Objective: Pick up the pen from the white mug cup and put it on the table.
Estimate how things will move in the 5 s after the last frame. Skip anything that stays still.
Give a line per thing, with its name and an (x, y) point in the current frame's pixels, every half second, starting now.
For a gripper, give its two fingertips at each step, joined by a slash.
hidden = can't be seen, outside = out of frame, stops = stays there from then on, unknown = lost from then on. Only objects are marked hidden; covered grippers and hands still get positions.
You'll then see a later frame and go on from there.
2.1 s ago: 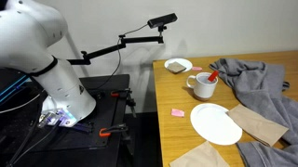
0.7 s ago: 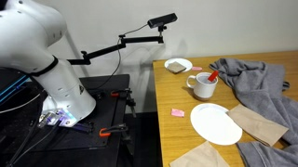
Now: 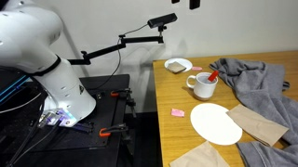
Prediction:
gripper: (195, 8)/(177, 3) (203, 24)/(185, 20) (205, 43)/(189, 35) (204, 57)/(190, 48) (207, 64)/(195, 55) (208, 72)/(196, 63) (209, 73)/(197, 64) (205, 75)/(198, 68) (210, 75)/(203, 69) (212, 78)/(208, 74) (214, 80)/(209, 76)

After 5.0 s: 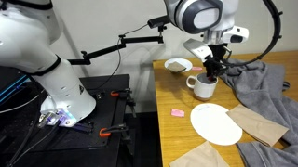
grey marker pen with red cap: (208, 82) (208, 82) (206, 77) (201, 66) (190, 56) (173, 57) (166, 69) (168, 78) (167, 81) (166, 83) (161, 82)
gripper: (214, 80)/(209, 76) (213, 80)/(210, 78) (212, 75)/(209, 73) (210, 61)/(207, 59) (196, 47)/(193, 46) (178, 49)/(175, 48) (172, 64)/(168, 63) (174, 73)/(170, 72) (175, 78)/(172, 76) (177, 80)/(169, 77) (188, 74)/(172, 70)

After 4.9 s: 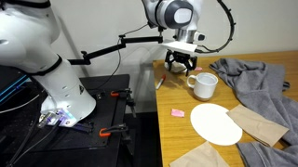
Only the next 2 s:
gripper: (186, 75)/(171, 71) (193, 64)/(176, 60) (193, 51)/(175, 47) (194, 42)/(176, 38) (193, 40)/(175, 37)

